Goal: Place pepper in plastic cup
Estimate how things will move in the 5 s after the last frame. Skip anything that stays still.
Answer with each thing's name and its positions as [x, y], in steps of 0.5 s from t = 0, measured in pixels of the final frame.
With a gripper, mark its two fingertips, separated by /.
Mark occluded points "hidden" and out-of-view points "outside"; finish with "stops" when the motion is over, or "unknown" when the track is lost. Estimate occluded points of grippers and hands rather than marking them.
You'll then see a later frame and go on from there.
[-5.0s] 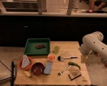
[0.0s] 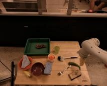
robot's right gripper: [81, 65]/[77, 53] [80, 65]/[77, 53] [79, 65]/[76, 54] [78, 65]/[76, 54] [78, 65]/[76, 55] [77, 66]/[75, 56] [76, 67]/[75, 57] [76, 68]/[75, 58] [76, 70]/[75, 59] [76, 70]/[76, 61] [76, 67]/[76, 64]

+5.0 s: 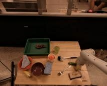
green chili pepper: [75, 65] [74, 64] [73, 62] [73, 61] [72, 60] [71, 59] [71, 58] [70, 57] [69, 56] [68, 54] [68, 53]
robot's right gripper: [76, 67]/[76, 64] [77, 67]/[76, 64] [77, 64]/[77, 62] [77, 62]/[76, 60] [76, 60]/[75, 58] [75, 58]/[75, 57] [74, 56]/[74, 55] [73, 55]/[73, 54] [71, 54]/[71, 53] [71, 54]/[70, 52] [69, 53]/[68, 51]

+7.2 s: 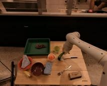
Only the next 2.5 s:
green chili pepper: [63, 54] [62, 53] [60, 50] [58, 49] [57, 48] [56, 47]
robot's right gripper: [64, 53]/[63, 52] [63, 52]/[62, 51] [61, 50]/[60, 49] [59, 49]/[59, 48] [58, 48]/[58, 47] [56, 47]/[56, 45]

